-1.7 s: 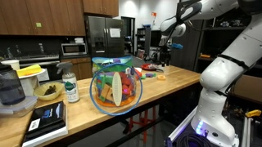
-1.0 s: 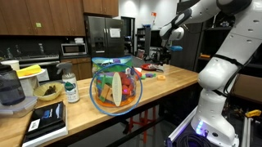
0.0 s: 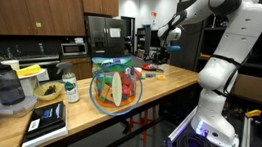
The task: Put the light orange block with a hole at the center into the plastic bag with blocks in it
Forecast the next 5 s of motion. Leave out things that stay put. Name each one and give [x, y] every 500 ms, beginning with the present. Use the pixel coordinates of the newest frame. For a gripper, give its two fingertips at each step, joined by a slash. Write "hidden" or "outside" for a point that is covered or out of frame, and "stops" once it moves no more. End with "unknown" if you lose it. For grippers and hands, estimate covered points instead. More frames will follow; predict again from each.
gripper: [166, 64]/[161, 65] [166, 65]/[161, 66] [166, 69]/[160, 71] [163, 73]/[158, 76] [161, 74]/[156, 77] [161, 75]/[156, 78] [160, 75]/[155, 78] [160, 77]/[155, 79] [160, 77]/[156, 78] stops

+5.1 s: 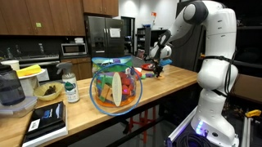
light orange block with a hole: [159, 76] [159, 71] [157, 65] [155, 61] [154, 57] [151, 53] [147, 49] [143, 47] [137, 46] [132, 46] [128, 47]
gripper: [158, 77]/[157, 77] [159, 74]/[158, 74] [158, 67]/[157, 67] [154, 61]/[153, 61] [153, 58]/[152, 58] [153, 54]/[153, 55] [149, 50]/[148, 50] [144, 46]/[143, 47] [138, 45]/[137, 46] [133, 45]/[133, 47] [129, 46]/[129, 47]

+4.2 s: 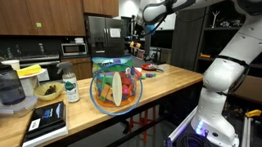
light orange block with a hole: [135, 45] [130, 46] [126, 47] [122, 48] hidden hidden hidden hidden hidden hidden hidden
gripper: [136, 45]/[135, 46] [132, 46]/[131, 47] [127, 46]/[127, 47] [122, 48]/[122, 50] [119, 51]/[119, 52] [118, 52]/[119, 56] [119, 49]/[121, 56] [123, 45]/[122, 52] [130, 43]/[127, 49] [139, 44]/[134, 49] [147, 49]/[142, 53]

